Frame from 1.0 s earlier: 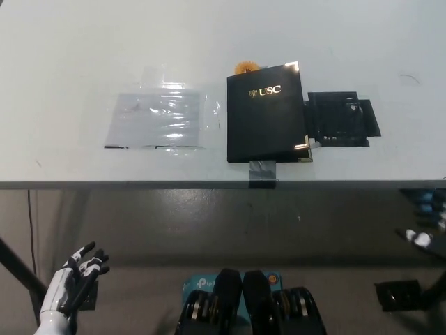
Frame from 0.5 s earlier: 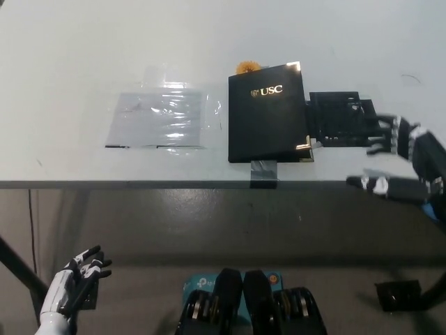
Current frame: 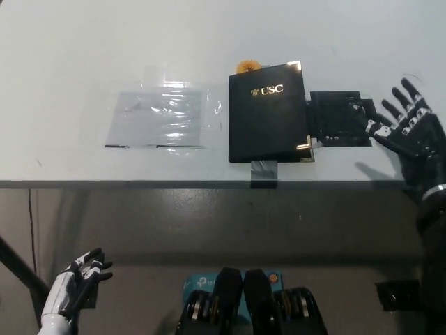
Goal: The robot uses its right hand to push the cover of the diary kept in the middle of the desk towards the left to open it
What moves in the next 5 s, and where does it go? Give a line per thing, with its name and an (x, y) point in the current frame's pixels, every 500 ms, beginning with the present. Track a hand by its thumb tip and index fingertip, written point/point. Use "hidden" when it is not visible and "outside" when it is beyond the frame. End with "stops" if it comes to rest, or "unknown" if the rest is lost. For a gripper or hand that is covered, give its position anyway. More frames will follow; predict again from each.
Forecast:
black USC diary: (269, 114) (269, 114) (268, 114) (264, 110) (260, 108) (249, 107) (229, 114) (222, 120) (227, 118) stops
left hand: (112, 275)/(101, 250) (113, 275)/(103, 251) (115, 276)/(105, 252) (117, 277)/(106, 253) (124, 271)/(113, 246) (132, 268)/(121, 242) (135, 262)/(129, 238) (149, 259)/(145, 235) (145, 262)/(140, 239) (137, 264)/(130, 239) (132, 270)/(123, 244)
right hand: (355, 115)/(403, 80) (315, 121)/(345, 110) (283, 112)/(316, 107) (247, 103)/(290, 100) (210, 128)/(254, 120) (193, 137)/(243, 108) (190, 166)/(208, 105) (181, 175)/(183, 114) (194, 161)/(199, 97) (229, 86)/(255, 21) (308, 94)/(352, 40)

